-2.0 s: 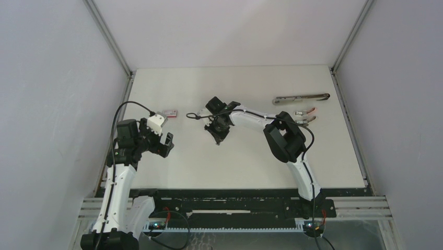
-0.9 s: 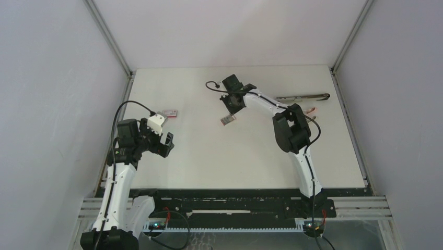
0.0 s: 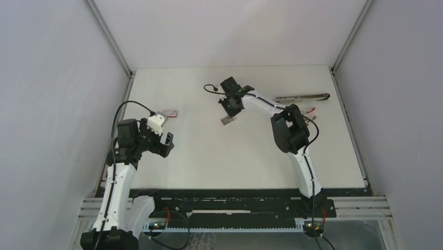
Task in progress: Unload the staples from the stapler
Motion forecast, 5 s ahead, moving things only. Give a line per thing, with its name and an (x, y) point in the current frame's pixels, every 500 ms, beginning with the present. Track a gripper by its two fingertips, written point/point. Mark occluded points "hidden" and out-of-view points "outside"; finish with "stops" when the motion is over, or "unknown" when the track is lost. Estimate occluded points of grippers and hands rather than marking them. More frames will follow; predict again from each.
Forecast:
robot's left gripper: (157, 135)/(173, 145) (157, 135)/(173, 145) (157, 135)/(173, 145) (157, 135)/(173, 145) (157, 135)/(173, 145) (157, 135)/(173, 145) (157, 135)/(173, 145) (155, 134)/(172, 143) (150, 115)/(168, 118) (156, 109)/(171, 105) (161, 113)/(174, 108)
robot's right gripper: (231, 116)/(231, 116) (231, 119)/(232, 118) (231, 119)/(231, 119) (231, 120)/(232, 120) (231, 120)/(232, 119) (231, 120)/(232, 119) (229, 116)/(232, 114) (229, 114)/(236, 98) (236, 121)/(238, 104) stops

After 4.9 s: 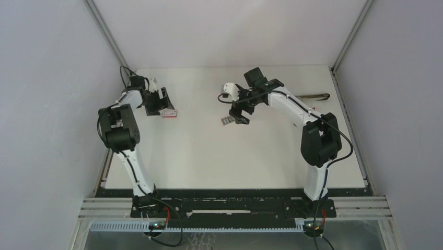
red and white staple box sleeve: (170, 113) (170, 113) (178, 113) (189, 112) (190, 111) (191, 111) (195, 115) (197, 124) stops
robot's left gripper: (161, 113)/(174, 108) (164, 113)/(176, 108) (173, 115)/(186, 111) (184, 116)/(198, 114) (174, 100)/(188, 97) (183, 108)/(197, 105) (196, 111)/(207, 110) (204, 121)/(214, 122) (192, 109)/(205, 110) (182, 121)/(195, 120) (183, 120)/(195, 119)
robot's right gripper: (236, 123)/(239, 105) (237, 123)/(237, 104) (236, 119)/(234, 101) (239, 119)/(234, 101) (241, 123)/(234, 107) (240, 121)/(235, 104) (245, 120)/(241, 101) (247, 125)/(242, 107) (241, 117)/(236, 99) (232, 124)/(226, 109) (233, 127)/(227, 114)

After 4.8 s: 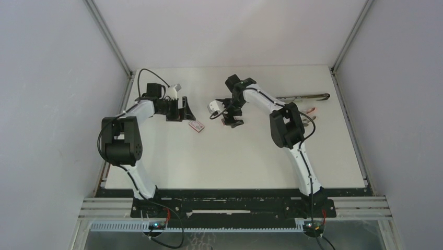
red and white staple box sleeve: (197, 126) (197, 126) (197, 126) (197, 126) (197, 126) (197, 126) (197, 126) (201, 129) (205, 132) (206, 134) (207, 136)
small cardboard tray of staples: (228, 119) (228, 119) (229, 120) (229, 121) (229, 121) (229, 121) (227, 127) (224, 132) (222, 136) (222, 139) (223, 140)
robot's left gripper: (183, 120)/(195, 119) (185, 121)/(196, 119) (185, 120)/(197, 118) (186, 121)/(197, 118) (186, 122)/(197, 119) (186, 120)/(198, 117) (189, 120)/(201, 116) (197, 123)/(207, 119) (200, 126)/(210, 122) (203, 129)/(213, 125) (203, 132)/(212, 129)
robot's right gripper: (233, 127)/(227, 113) (232, 127)/(227, 115) (231, 127)/(226, 118) (230, 125)/(226, 118) (229, 124)/(227, 119) (229, 125)/(228, 120) (227, 129)/(227, 124) (223, 136)/(224, 131) (223, 139)/(224, 134) (219, 142)/(221, 137) (219, 145)/(221, 139)

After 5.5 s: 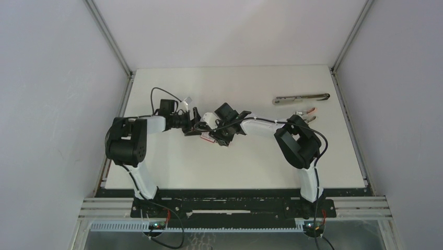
small cardboard tray of staples: (224, 141) (224, 141) (223, 141) (222, 140) (222, 139) (220, 139) (220, 139) (220, 139) (219, 138) (217, 137) (215, 137)
robot's right gripper: (220, 144)/(222, 139) (220, 144)/(223, 139) (220, 144)/(222, 139) (220, 143)/(222, 138) (219, 143)/(222, 137) (218, 142)/(220, 136) (217, 142)/(219, 136) (217, 143)/(221, 133) (227, 138)/(234, 127) (225, 140)/(232, 133) (221, 143)/(227, 137)

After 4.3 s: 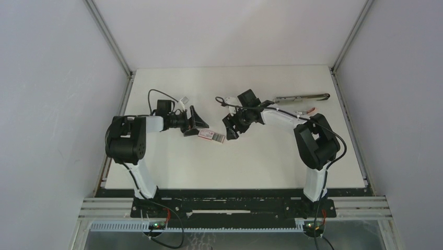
red and white staple box sleeve: (206, 134) (204, 133) (203, 133) (202, 132) (205, 132) (206, 132) (208, 132) (210, 132) (221, 129) (229, 125) (233, 125)
small cardboard tray of staples: (218, 137) (216, 137) (213, 136) (211, 135) (208, 133) (208, 132) (208, 132) (210, 132) (221, 129) (229, 125) (233, 125)
robot's left gripper: (201, 132)/(208, 126) (197, 129)/(206, 124) (194, 130)/(203, 124) (195, 131)/(205, 125) (199, 132)/(208, 127) (201, 132)/(209, 128) (202, 133)/(210, 128) (202, 133)/(211, 128) (215, 134)/(224, 130) (222, 124)/(233, 121) (228, 126)/(239, 122)
robot's right gripper: (227, 139)/(234, 131) (221, 143)/(228, 137) (220, 145)/(226, 140) (216, 144)/(223, 142) (212, 139)/(219, 138) (210, 136)/(217, 135) (208, 137)/(215, 135) (215, 134)/(222, 132) (241, 119)/(249, 112) (258, 115)/(267, 106) (265, 112)/(276, 104)

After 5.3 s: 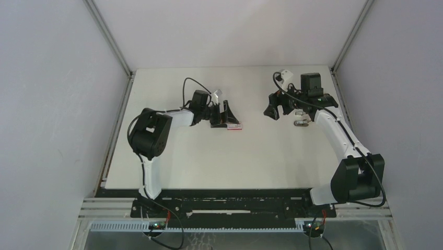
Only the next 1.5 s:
robot's left gripper: (227, 126)/(238, 122) (197, 112)/(210, 115) (178, 132)/(193, 144) (180, 141)/(192, 156)
robot's right gripper: (265, 112)/(277, 103) (267, 140)/(278, 127) (270, 166)/(279, 149) (272, 161)/(283, 144)

